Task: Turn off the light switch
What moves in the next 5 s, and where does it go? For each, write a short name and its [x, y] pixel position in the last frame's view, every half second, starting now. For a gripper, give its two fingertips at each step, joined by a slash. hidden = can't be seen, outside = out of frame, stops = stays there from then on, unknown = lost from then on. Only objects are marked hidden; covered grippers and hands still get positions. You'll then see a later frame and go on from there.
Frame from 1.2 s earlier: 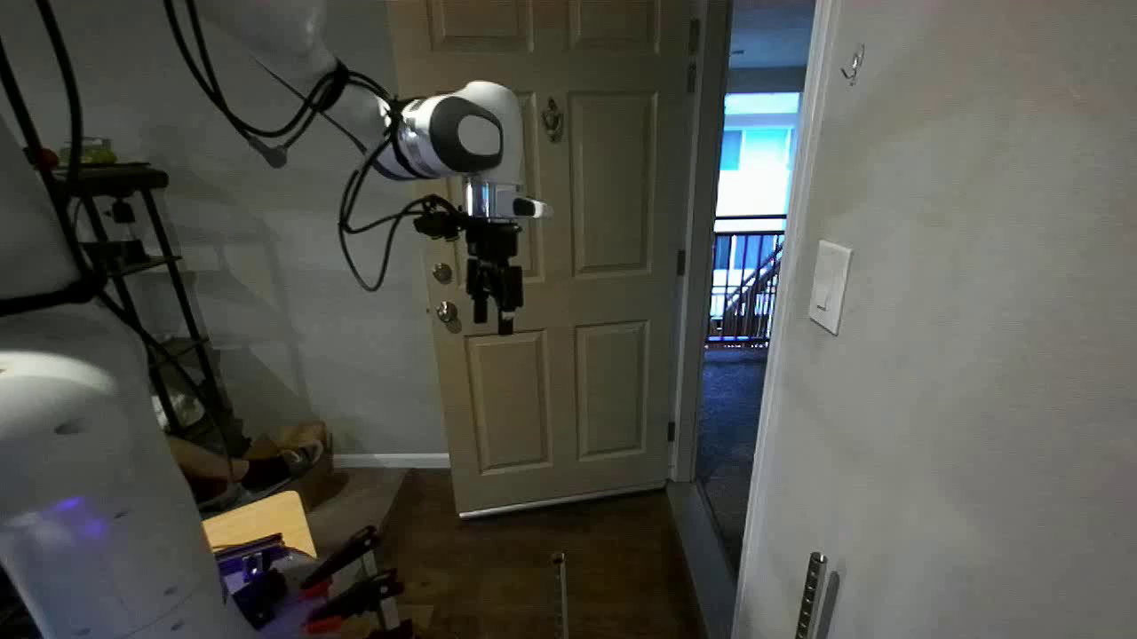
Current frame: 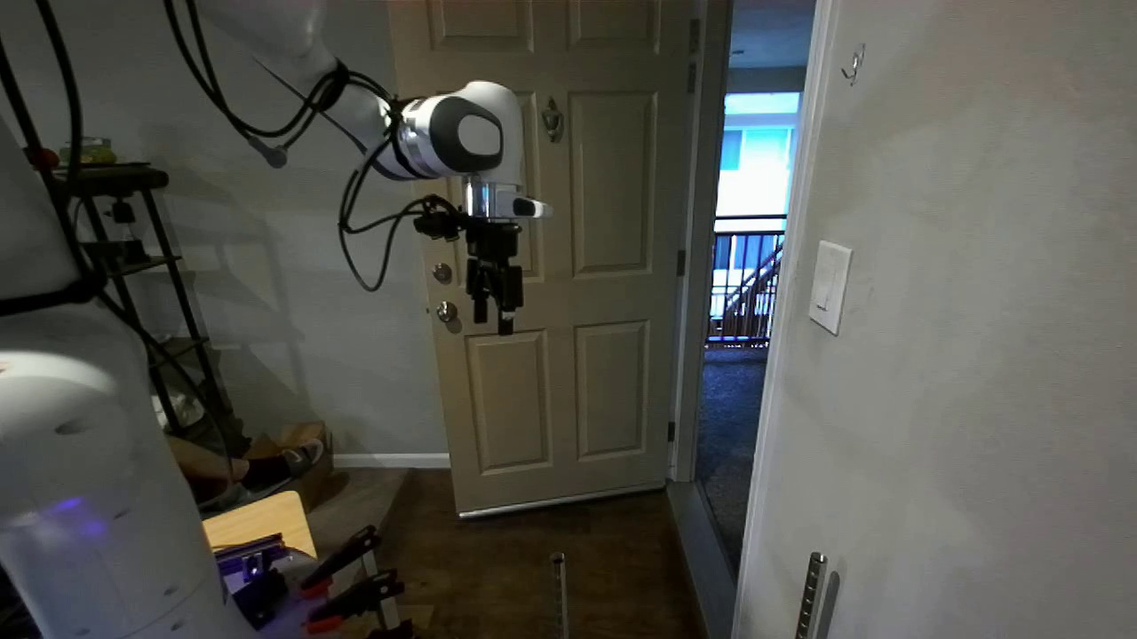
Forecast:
black robot gripper: [504, 334]/[480, 321] [506, 334]/[482, 322] [525, 336]/[504, 324] [567, 335]/[554, 327] [611, 323]/[606, 318] [681, 308]/[673, 304] [721, 306]/[711, 303] [758, 305]/[748, 301] [782, 299]/[771, 297] [807, 290]/[797, 290] [819, 302]/[810, 300]

